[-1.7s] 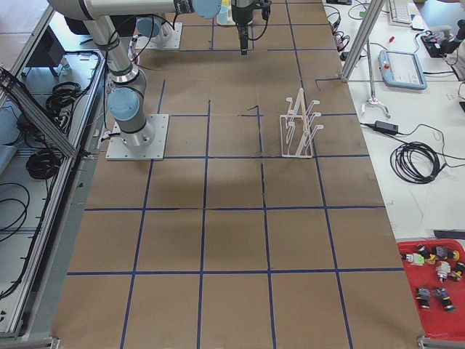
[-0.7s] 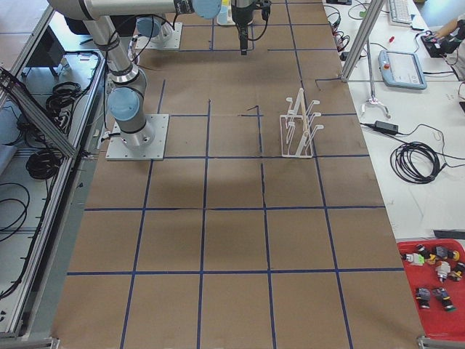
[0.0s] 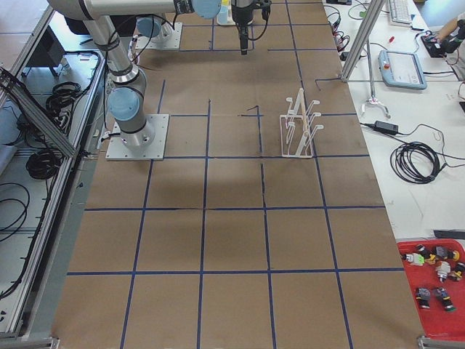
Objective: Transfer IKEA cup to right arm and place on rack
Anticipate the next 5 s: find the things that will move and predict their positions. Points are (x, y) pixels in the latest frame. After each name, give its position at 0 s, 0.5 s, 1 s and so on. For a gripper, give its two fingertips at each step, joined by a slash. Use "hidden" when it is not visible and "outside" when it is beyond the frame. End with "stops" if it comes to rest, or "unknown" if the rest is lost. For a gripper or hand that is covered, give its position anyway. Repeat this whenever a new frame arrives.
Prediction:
robot's left gripper: outside outside outside outside outside/(252, 6) (250, 10)/(250, 18) (247, 15)/(247, 22) (246, 16)/(247, 21) (248, 13)/(248, 14) outside outside
robot's right gripper: (244, 39)/(244, 54) (243, 39)/(244, 54) (243, 39)/(244, 54) (244, 39)/(244, 53) (244, 39)/(244, 54) (244, 39)/(244, 54) (243, 39)/(244, 54) (243, 39)/(244, 54) (245, 39)/(245, 54) (259, 35)/(260, 51) (267, 16)/(270, 35)

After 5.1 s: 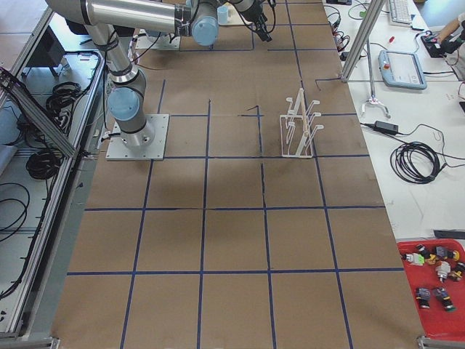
white cup: hidden hidden (271, 3) (269, 6) (263, 11) (253, 17) (250, 19) stops
robot's left gripper: outside outside outside (267, 7)/(267, 7) (251, 18)/(250, 18) (245, 20)/(244, 20) stops
robot's right gripper: (267, 13)/(270, 33) (268, 10)/(264, 33) (263, 8)/(256, 29) (257, 14)/(248, 32) (254, 15)/(245, 32) (255, 17)/(246, 34) (254, 19)/(246, 37) (254, 19)/(245, 37) (255, 15)/(246, 33) (260, 17)/(250, 35) (260, 17)/(250, 34)

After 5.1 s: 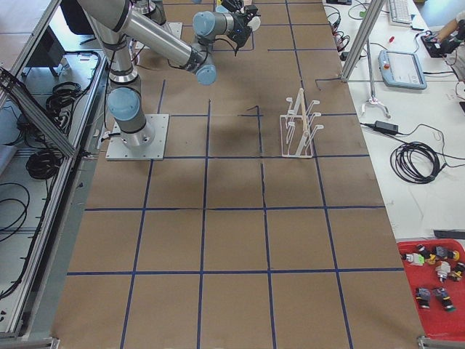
white cup: (251, 20) (251, 20) (251, 20) (251, 20) (252, 20) (261, 23) (270, 26) (285, 38) (306, 59) (322, 78) (323, 87)
robot's left gripper: (245, 20)/(244, 20) (245, 20)/(244, 20) (245, 20)/(244, 20) (245, 20)/(244, 20) (248, 19)/(243, 18) (251, 15)/(239, 14) (254, 8)/(246, 6) (259, 2)/(258, 3) outside outside outside
robot's right gripper: (260, 16)/(250, 34) (260, 15)/(250, 33) (260, 15)/(251, 31) (259, 16)/(252, 29) (259, 16)/(252, 29) (261, 15)/(254, 28) (277, 20)/(271, 33) (298, 34)/(294, 49) (314, 50)/(313, 66) (329, 70)/(332, 83) (330, 81)/(333, 93)

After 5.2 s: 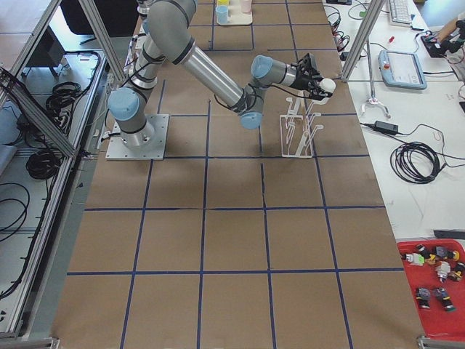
white cup: (324, 91) (321, 95) (318, 102) (315, 108) stops
robot's left gripper: outside outside outside (222, 7)/(222, 14) (223, 11)/(222, 19) (223, 13)/(222, 17) (227, 11)/(227, 11) outside outside outside outside
robot's right gripper: (329, 84)/(332, 96) (327, 88)/(330, 100) (325, 87)/(328, 103) (326, 76)/(330, 92) (325, 50)/(330, 67) (309, 28)/(313, 47) (286, 12)/(286, 36) (275, 14)/(271, 38) (272, 15)/(265, 37) (268, 16)/(260, 36) (269, 18)/(260, 37)

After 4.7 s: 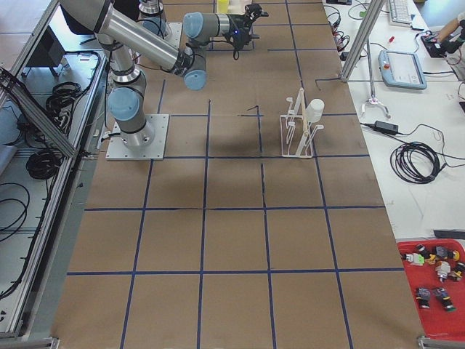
light blue cup: hidden hidden hidden (262, 10) (259, 14) (256, 17) stops
robot's left gripper: outside outside (268, 1)/(268, 1) (253, 12)/(252, 12) (247, 15)/(247, 15) (245, 17)/(245, 17) (245, 17)/(245, 17) (245, 17)/(245, 17) (245, 17)/(245, 17) (246, 16)/(245, 16) (251, 14)/(242, 14)
robot's right gripper: (268, 16)/(260, 36) (269, 19)/(260, 38) (269, 23)/(258, 41) (267, 22)/(256, 39) (266, 19)/(254, 36) (264, 15)/(252, 32) (261, 13)/(250, 30) (264, 10)/(252, 28) stops

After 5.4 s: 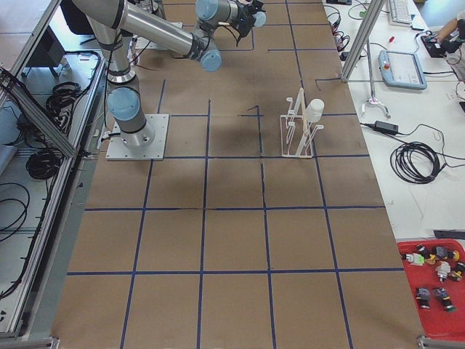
light blue cup: (258, 17) (278, 22) (295, 34) (310, 53) (322, 72) (325, 91) (329, 110) (328, 120) (322, 123) (319, 129) (317, 134)
robot's left gripper: (255, 8)/(242, 9) outside outside outside/(255, 2) outside outside outside stops
robot's right gripper: (265, 13)/(257, 25) (285, 15)/(277, 29) (307, 26)/(301, 42) (324, 47)/(321, 64) (330, 71)/(331, 86) (337, 95)/(339, 107) (338, 110)/(340, 122) (335, 115)/(337, 127) (329, 115)/(331, 127) (328, 109)/(331, 126) (326, 97)/(329, 115)

